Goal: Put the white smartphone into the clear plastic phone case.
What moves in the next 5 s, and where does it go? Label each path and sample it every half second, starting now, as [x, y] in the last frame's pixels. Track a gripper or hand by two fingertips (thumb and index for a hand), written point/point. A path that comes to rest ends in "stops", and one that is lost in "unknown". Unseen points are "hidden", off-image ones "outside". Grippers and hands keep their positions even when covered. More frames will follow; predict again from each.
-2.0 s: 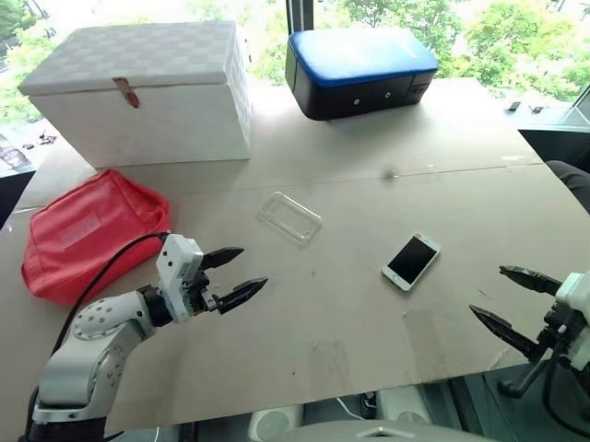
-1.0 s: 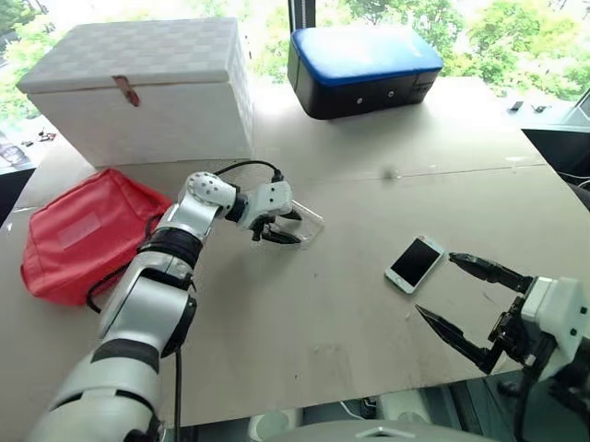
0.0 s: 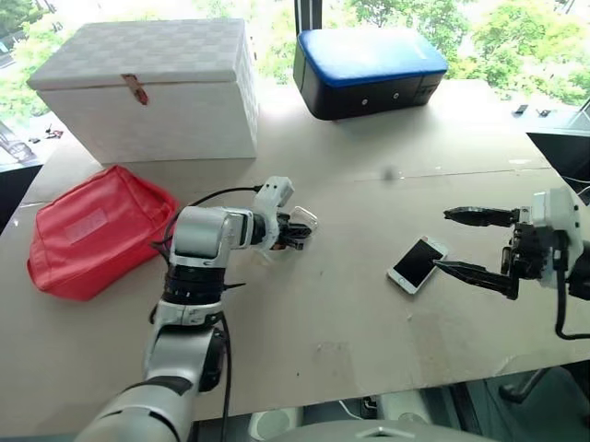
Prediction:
clear plastic phone case: [289, 230] [298, 234] [298, 235] [289, 239] [298, 239] [303, 237] [309, 251] [312, 254] [308, 254] [304, 256] [293, 259]
white smartphone: [418, 264] [416, 264] [415, 264] [416, 264] [419, 265] [423, 267] [419, 265] [419, 265] [416, 264] [413, 264] [401, 263]
left gripper: [311, 229]/[306, 242] [313, 240]/[311, 248] [302, 256]/[302, 262] [299, 255]/[301, 263] [299, 228]/[306, 250] [295, 236]/[291, 248] [304, 261]/[307, 265] [307, 246]/[324, 273] [330, 227]/[347, 259] [344, 227]/[362, 261] [347, 230]/[364, 264]
right gripper: [443, 214]/[432, 262] [438, 215]/[431, 266] [434, 222]/[427, 276] [438, 225]/[430, 279] [473, 211]/[461, 259] [506, 217]/[489, 267] [484, 231]/[466, 284] [466, 217]/[433, 249] [427, 237]/[403, 265] [417, 243]/[395, 268] [405, 241]/[381, 267]

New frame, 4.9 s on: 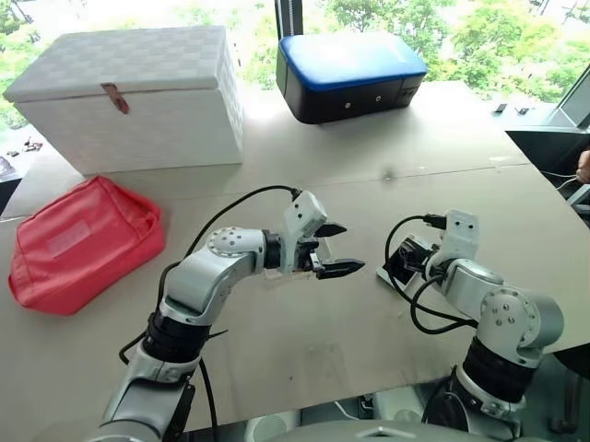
clear plastic phone case: [297, 258] [276, 265] [268, 264] [272, 264] [274, 266] [279, 266] [282, 265] [280, 267] [279, 265] stops
white smartphone: [406, 263] [382, 261] [374, 255] [382, 256] [377, 255] [378, 255] [380, 257] [336, 238] [299, 250] [281, 260] [278, 261]
left gripper: [348, 229]/[365, 263] [343, 232]/[360, 267] [314, 233]/[332, 265] [296, 227]/[316, 261] [275, 231]/[293, 273] [259, 236]/[274, 285] [261, 243]/[272, 297] [231, 249]/[251, 296] [206, 272]/[232, 316] [197, 287]/[224, 331] [198, 290]/[223, 329]
right gripper: [411, 241]/[385, 267] [378, 239]/[363, 266] [383, 250]/[354, 254] [384, 240]/[363, 261] [369, 234]/[358, 265] [371, 233]/[366, 273] [388, 242]/[378, 276] [338, 221]/[338, 256] [303, 233]/[307, 265] [289, 241]/[295, 272] [286, 243]/[291, 270]
hand on the right: [584, 157]/[578, 174] [567, 123]/[541, 136] outside outside outside outside outside outside outside outside outside

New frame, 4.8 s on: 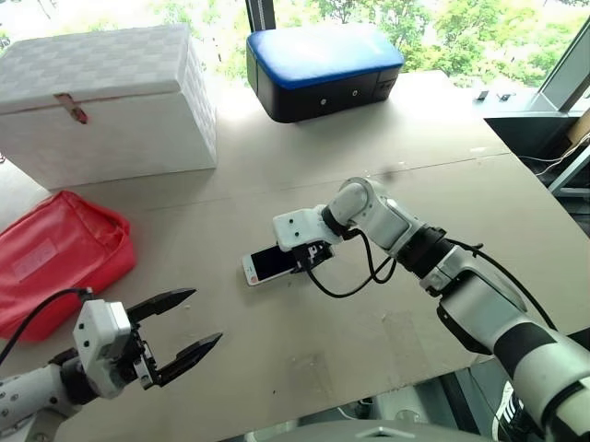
left gripper: [196, 290]/[223, 333] [200, 289]/[222, 322] [204, 288]/[222, 310] [204, 284]/[221, 303] [200, 284]/[218, 302] [211, 284]/[224, 299] [242, 286]/[244, 290] [254, 274]/[257, 277] [265, 263]/[267, 267] [275, 253]/[277, 258] [271, 258]/[274, 263]
right gripper: [287, 241]/[293, 273] [285, 246]/[288, 267] [283, 250]/[283, 262] [277, 255]/[277, 262] [268, 261]/[267, 266] [281, 255]/[281, 259] [329, 230]/[330, 235] [316, 233]/[317, 237] [308, 231]/[309, 235] [301, 229]/[301, 233] [298, 237]/[299, 241]

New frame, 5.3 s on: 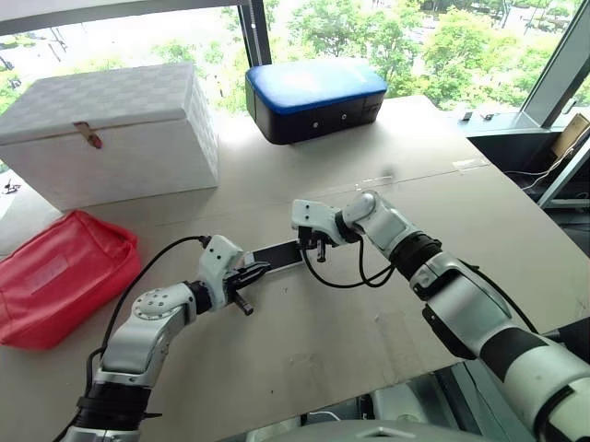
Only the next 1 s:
left gripper: [268, 263]/[271, 267] [265, 260]/[268, 264] [205, 253]/[234, 265]
right gripper: [298, 243]/[299, 247] [302, 256]/[303, 260] [383, 231]/[367, 262]

